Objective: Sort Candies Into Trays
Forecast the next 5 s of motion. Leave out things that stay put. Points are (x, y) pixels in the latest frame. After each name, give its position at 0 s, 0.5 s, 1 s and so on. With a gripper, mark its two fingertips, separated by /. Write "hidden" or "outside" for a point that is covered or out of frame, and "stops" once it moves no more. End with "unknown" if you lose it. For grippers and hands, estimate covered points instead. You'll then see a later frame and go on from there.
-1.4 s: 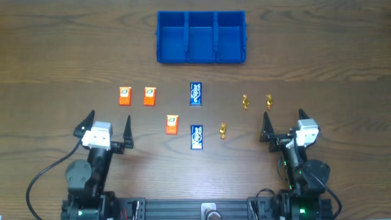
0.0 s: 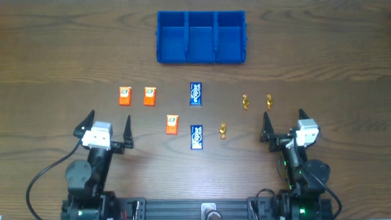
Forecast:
orange Tic Tac box: (125, 96) (125, 96) (125, 96) (125, 96) (125, 96) hidden hidden hidden hidden (136, 61) (164, 24)
robot's left gripper: (99, 107)/(132, 115) (99, 107)/(132, 115) (98, 110)/(132, 117) (69, 94)/(109, 96) (112, 86)/(139, 86) (115, 86)/(141, 87) (120, 89)/(137, 91) (122, 90)/(135, 91) (125, 90)/(133, 91) (130, 53)/(141, 54) (167, 12)/(177, 14)

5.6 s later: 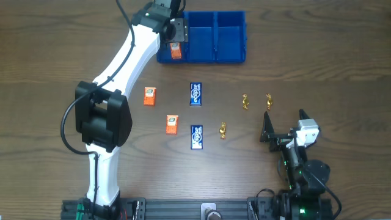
orange Tic Tac box: (150, 96) (150, 96) hidden hidden hidden hidden (155, 31) hidden (169, 49) stops
robot's left gripper: (165, 27)/(186, 27) (138, 32)/(173, 33) (140, 91)/(165, 91) (144, 94)/(166, 95) (147, 96)/(161, 96) (152, 92)/(160, 92) (161, 21)/(173, 21) (167, 30)/(176, 29) (167, 29)/(191, 28) (162, 110)/(188, 113) (164, 124)/(187, 126)

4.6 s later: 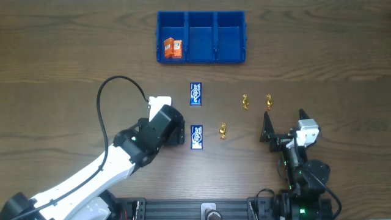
robot's left gripper: (162, 120)/(186, 123) (165, 124)/(186, 125) (174, 121)/(183, 121) (172, 44)/(184, 43) (167, 25)/(177, 25) (155, 28)/(182, 26) (10, 21)/(68, 19) (79, 102)/(118, 105) (99, 108)/(132, 114) stops
robot's right gripper: (267, 113)/(299, 110) (267, 113)/(299, 110) (267, 113)/(299, 110) (267, 113)/(299, 110) (267, 113)/(299, 110) (267, 113)/(299, 110) (267, 113)/(299, 110) (267, 113)/(299, 110) (267, 113)/(299, 110) (267, 112)/(299, 109) (252, 116)/(281, 104)

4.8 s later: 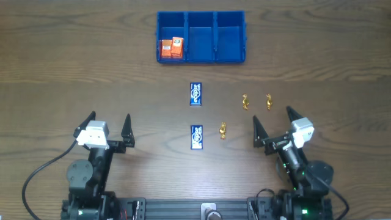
blue Eclipse mint tin: (197, 137) (197, 137) (197, 137) (197, 137) (197, 137) (195, 136) hidden hidden (201, 47) stops
robot's right gripper: (255, 117)/(286, 107) (252, 103)/(281, 96) (195, 123)/(225, 117) (177, 134)/(205, 132) (184, 139)/(212, 139) (192, 138)/(200, 138) (194, 67)/(204, 68) (196, 27)/(205, 27) (189, 23)/(208, 23) (180, 70)/(203, 67) (186, 97)/(206, 96)

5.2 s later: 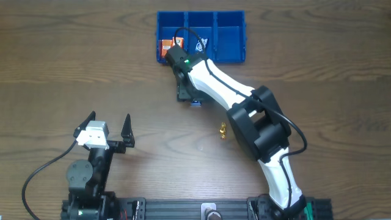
blue Eclipse mint tin: (195, 94) hidden hidden hidden (207, 47) hidden (207, 47) stops
robot's right gripper: (188, 97)/(207, 97) (194, 97)/(200, 97) (186, 46)/(195, 47) (199, 31)/(207, 31) (191, 33)/(211, 33) (200, 87)/(223, 85) (210, 130)/(230, 130) (214, 131)/(231, 132) (215, 129)/(228, 130) (221, 130)/(224, 130) (229, 51)/(233, 52)

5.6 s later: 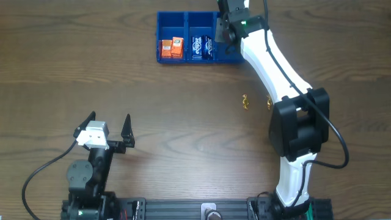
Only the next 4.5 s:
gold-wrapped candy: (245, 101) (245, 101) hidden hidden hidden hidden (230, 44) stops
robot's right gripper: (229, 30)/(233, 31) (231, 40)/(249, 42) (238, 100)/(253, 102) (240, 100)/(252, 102) (243, 101)/(246, 101) (231, 25)/(235, 25) (229, 24)/(233, 25) (228, 29)/(244, 31) (264, 89)/(281, 93) (264, 99)/(278, 103)

